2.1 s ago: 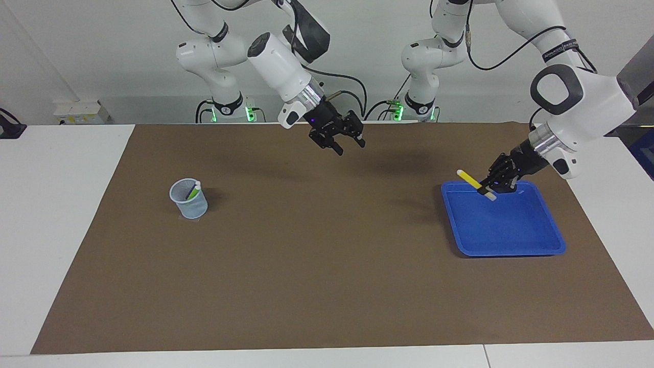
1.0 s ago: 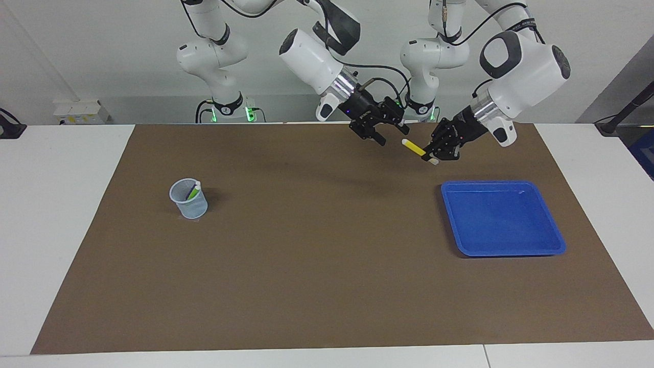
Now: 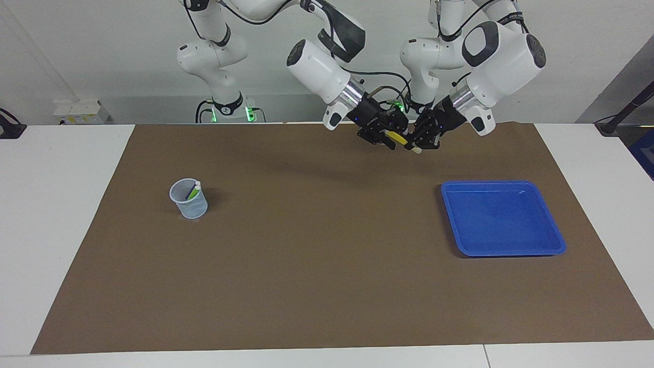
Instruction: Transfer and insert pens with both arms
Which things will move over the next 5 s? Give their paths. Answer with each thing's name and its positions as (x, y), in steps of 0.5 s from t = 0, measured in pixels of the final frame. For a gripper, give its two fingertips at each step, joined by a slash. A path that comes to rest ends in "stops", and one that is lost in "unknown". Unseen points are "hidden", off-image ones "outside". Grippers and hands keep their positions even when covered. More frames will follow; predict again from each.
yellow pen: (404, 141) (404, 141) (404, 141) (404, 141) (404, 141) (392, 146) (347, 156) (276, 162) (203, 163) (190, 186) (187, 196)
robot's left gripper: (407, 148)/(407, 144) (407, 148)/(407, 143) (408, 147)/(407, 143) (408, 147)/(407, 142) (408, 147)/(407, 142) (411, 152)/(409, 133) (412, 152)/(414, 133) (431, 149)/(447, 141) (475, 146)/(500, 142) (489, 143)/(515, 139) (498, 130)/(526, 125)
robot's right gripper: (396, 147)/(411, 140) (398, 145)/(411, 139) (399, 144)/(409, 139) (401, 143)/(406, 141) (401, 143)/(406, 141) (397, 145)/(402, 143) (351, 162)/(357, 160) (272, 169)/(277, 166) (204, 172)/(209, 168) (187, 186)/(191, 182) (185, 190)/(189, 186)

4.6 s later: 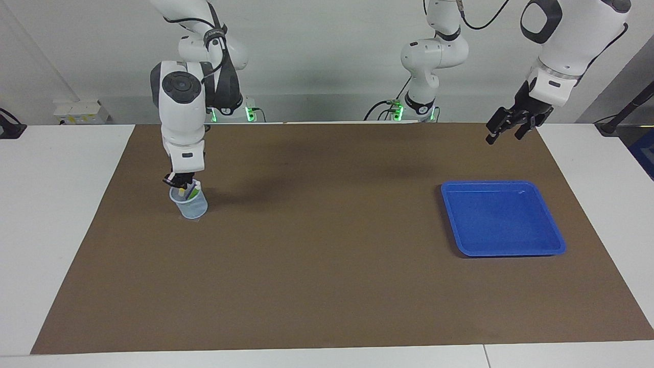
robot's left gripper: (491, 142)/(518, 137) (502, 127)/(531, 122) (517, 110)/(551, 105) (515, 117)/(548, 113) (499, 129)/(533, 126) (497, 138)/(531, 134) (493, 136)/(527, 133) stops
robot's right gripper: (184, 188)/(188, 184) (184, 192)/(188, 188) (179, 197)/(185, 191) (177, 199)/(196, 182) (181, 183)/(208, 165) (191, 165)/(225, 156) (202, 166)/(235, 156) (195, 165)/(228, 157) (196, 160)/(229, 152) (190, 163)/(223, 155) (183, 163)/(218, 156)

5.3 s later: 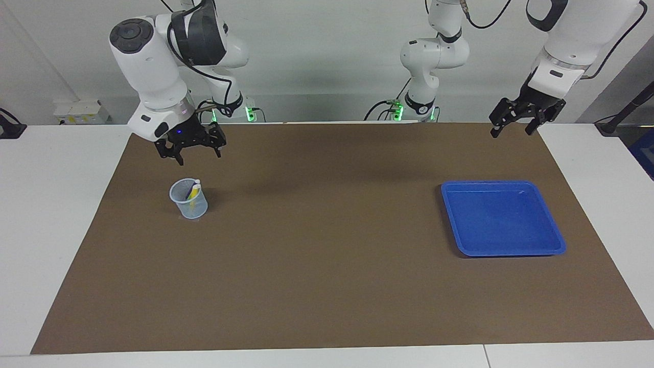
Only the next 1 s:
robot's right gripper: (183, 163)/(218, 156) (170, 151)/(207, 144) (153, 146)/(189, 143)

